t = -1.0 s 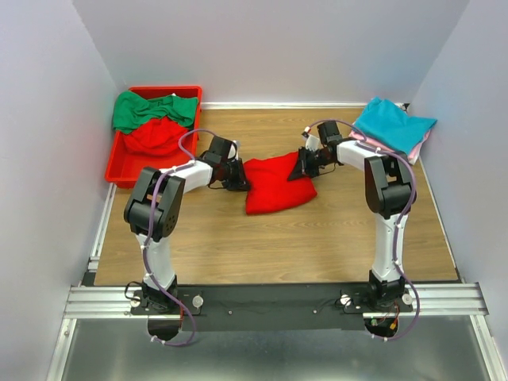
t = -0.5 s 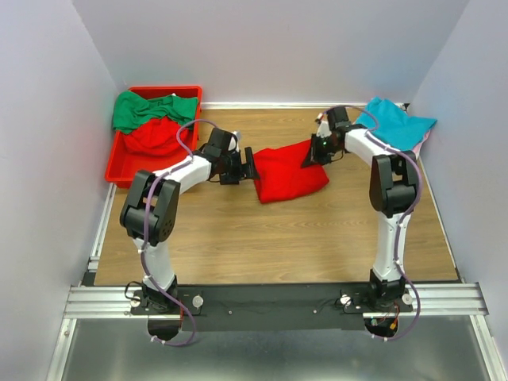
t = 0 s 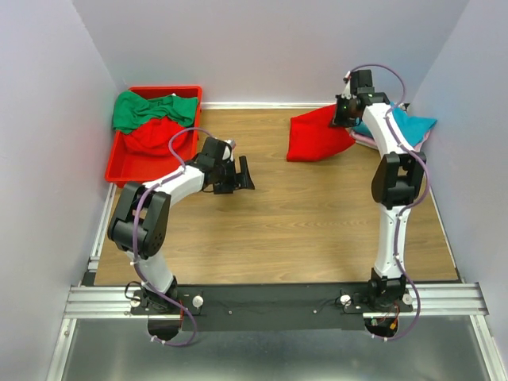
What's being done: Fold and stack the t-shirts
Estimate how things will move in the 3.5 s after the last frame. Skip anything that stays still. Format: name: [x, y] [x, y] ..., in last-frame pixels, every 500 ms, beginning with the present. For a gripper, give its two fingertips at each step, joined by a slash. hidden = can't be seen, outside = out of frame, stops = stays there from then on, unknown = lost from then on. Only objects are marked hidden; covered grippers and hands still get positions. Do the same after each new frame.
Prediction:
folded red t-shirt: [319, 136] [340, 115] [370, 104] [383, 100] [387, 109] [389, 117] [392, 124] [398, 123]
robot's left gripper: [233, 192]/[254, 187] [230, 199]/[251, 194] [229, 199]/[250, 194] [229, 200]/[250, 194] [229, 200]/[250, 195] [227, 195]/[249, 190] [215, 170]/[238, 166] [187, 154]/[214, 149]
robot's right gripper: [331, 125]/[332, 125] [351, 102]/[351, 102] [379, 91]/[379, 91] [395, 88]/[396, 88] [402, 99]/[402, 99] [410, 107]/[435, 118] [396, 111]/[424, 123] [333, 148]/[360, 154]

